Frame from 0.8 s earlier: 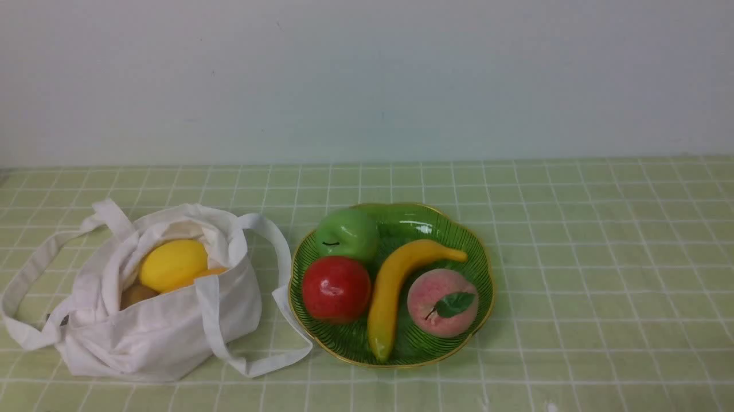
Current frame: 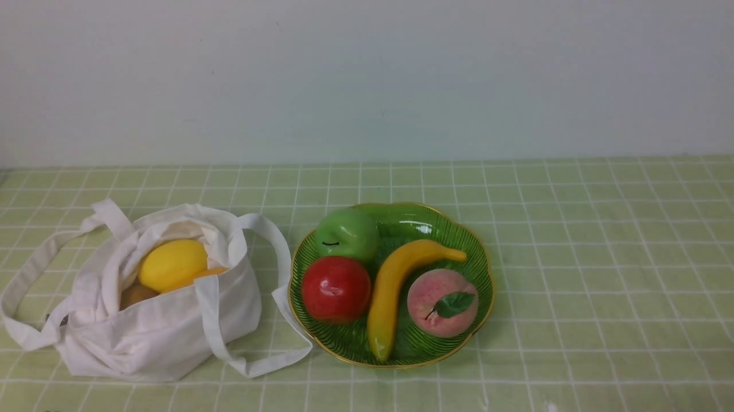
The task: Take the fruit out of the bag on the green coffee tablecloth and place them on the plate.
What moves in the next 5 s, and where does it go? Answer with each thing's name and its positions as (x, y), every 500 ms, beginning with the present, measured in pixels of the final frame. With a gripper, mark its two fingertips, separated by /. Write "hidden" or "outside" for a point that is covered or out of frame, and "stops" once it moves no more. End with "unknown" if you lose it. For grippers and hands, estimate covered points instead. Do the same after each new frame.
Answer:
yellow lemon: (173, 265) (173, 265) (173, 265) (173, 265) (173, 265) (172, 266) (162, 270) (160, 280) (243, 262) (326, 243) (374, 226)
white cloth bag: (158, 295) (158, 295) (158, 295) (158, 295) (158, 295) (158, 295) (152, 297) (138, 310) (142, 309) stops
robot's left gripper: outside (53, 388)/(53, 388) outside (105, 293)/(105, 293) (165, 260)/(165, 260) (173, 240)/(204, 260) (165, 243)/(195, 271) (138, 253)/(171, 277) (184, 191)/(225, 204) (304, 215)/(343, 236) (381, 180)/(421, 201)

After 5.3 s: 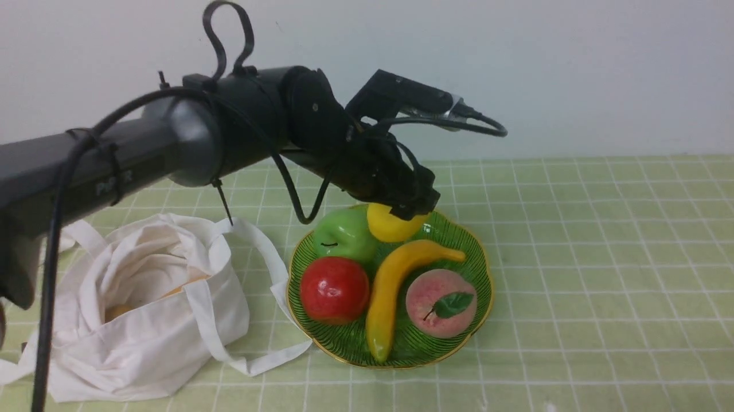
robot's left gripper: (392, 184)/(430, 203) (389, 211)/(431, 233) (398, 156)/(427, 172) (281, 67)/(281, 67) (73, 239)/(73, 239) (3, 304)/(3, 304) outside outside outside stops

